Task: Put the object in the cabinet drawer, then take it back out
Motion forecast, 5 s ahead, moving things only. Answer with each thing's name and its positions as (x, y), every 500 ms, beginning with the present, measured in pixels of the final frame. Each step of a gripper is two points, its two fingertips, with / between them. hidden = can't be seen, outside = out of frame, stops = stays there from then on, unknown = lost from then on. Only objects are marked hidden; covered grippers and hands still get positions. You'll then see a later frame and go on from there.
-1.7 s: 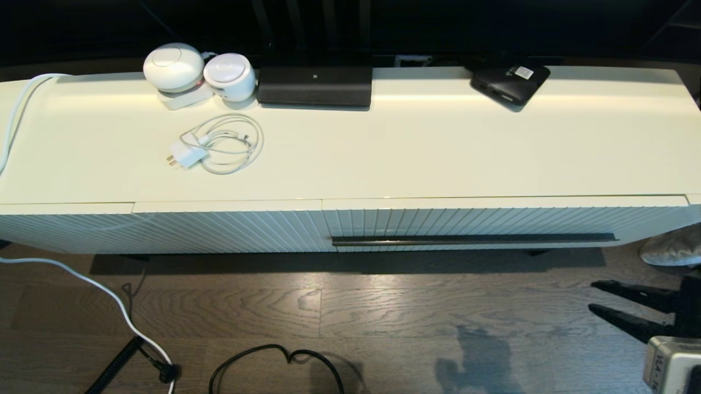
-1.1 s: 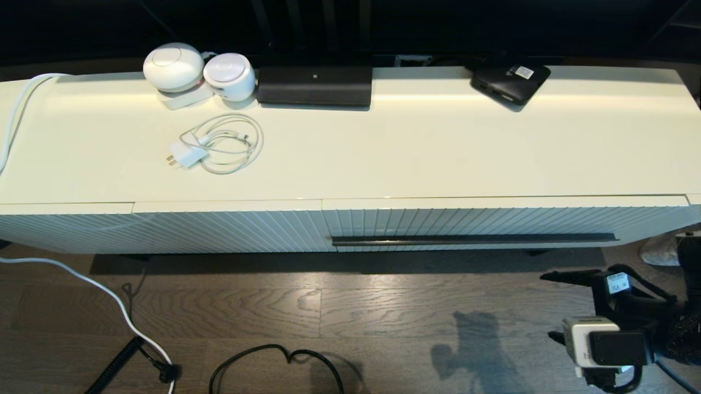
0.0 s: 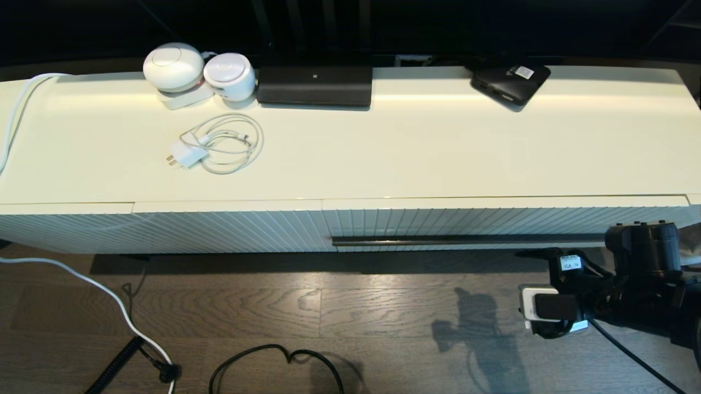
cream drawer with black handle: (495, 217) (495, 217) (495, 217) (495, 217) (495, 217) (497, 222) (500, 230) stops
robot's right gripper: (517, 310)/(514, 256) (503, 297)/(502, 246) (492, 290)/(493, 242) (487, 285)/(488, 238) (489, 295)/(489, 247) (495, 313)/(492, 262) (503, 330)/(498, 277) (514, 337)/(509, 280) (562, 343)/(561, 275) (635, 362)/(647, 274) (659, 307)/(667, 277)

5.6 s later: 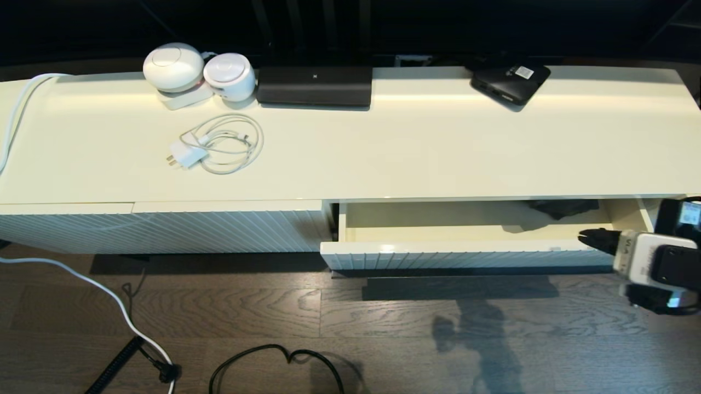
cream drawer with black handle: (502, 234) (502, 234) (502, 234) (503, 239) (504, 255) (504, 264) (505, 273) (505, 279) stops
black folding umbrella: (538, 183) (538, 183) (538, 183) (539, 189) (544, 214) (547, 226) (550, 238) (552, 246) stops
robot's right gripper: (578, 241)/(578, 240) (543, 227)/(543, 226) (538, 233)/(538, 231) (540, 247)/(540, 246) (552, 291)/(551, 290) (567, 333)/(567, 331) (578, 342)/(578, 340) (615, 238)/(615, 237) (667, 213)/(669, 212) (636, 260)/(638, 260) (629, 254)/(641, 264)

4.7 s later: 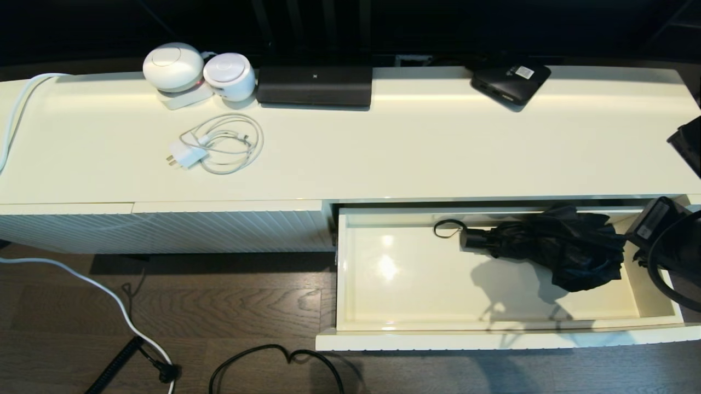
black folding umbrella: (552, 246) (552, 246) (552, 246) (552, 246) (552, 246) (552, 246) (556, 253) (559, 259) (562, 271) (574, 252) (609, 232)
robot's right gripper: (630, 261)/(632, 263) (609, 254)/(642, 280) (564, 261)/(611, 306) (565, 242)/(608, 293) (568, 236)/(607, 289) (561, 242)/(596, 294) (569, 258)/(586, 283) (577, 274)/(578, 276) (587, 268)/(588, 270) (606, 248)/(608, 249) (644, 220)/(645, 222)

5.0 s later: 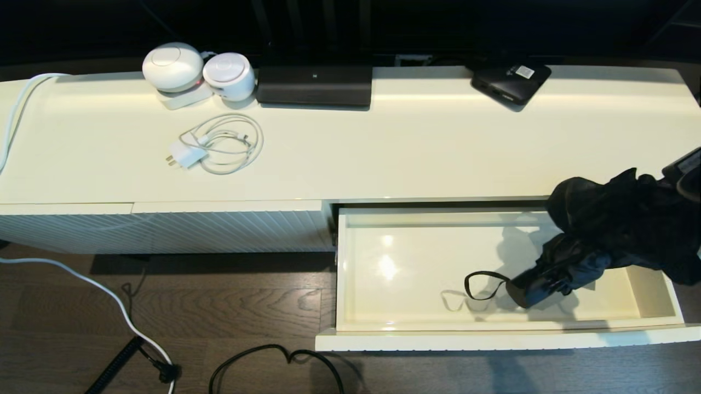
black folding umbrella: (609, 232) (615, 183) (613, 152) (597, 147) (600, 147) stops
robot's right gripper: (644, 220)/(645, 222) (674, 165)/(675, 167) (641, 128)/(642, 130) (611, 124)/(612, 126) (613, 103)/(635, 136) (629, 70)/(666, 120) (663, 51)/outside (660, 212)/outside outside outside outside

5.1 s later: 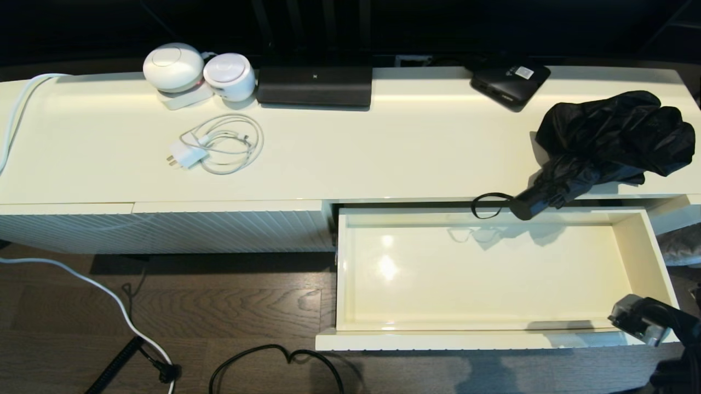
cream drawer with black handle: (505, 279) (504, 271) (504, 263) (503, 255) (503, 247) (502, 238) (501, 234) (499, 229) (497, 224) (496, 219) (495, 217)
robot's right gripper: outside (560, 351)/(561, 350) (557, 328)/(558, 327) (548, 294)/(549, 294) (550, 291)/(551, 290) (547, 270)/(548, 269) (535, 260)/(536, 260) (524, 252)/(525, 252) (518, 242)/(519, 241) (512, 233)/(513, 232) (511, 226)/(512, 225)

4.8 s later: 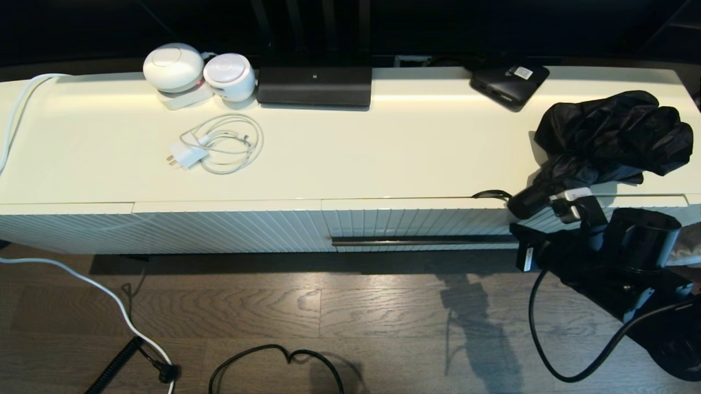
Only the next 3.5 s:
robot's right gripper: (510, 227)/(511, 227) (529, 236)/(530, 236) (601, 255)/(602, 255) outside outside outside stops

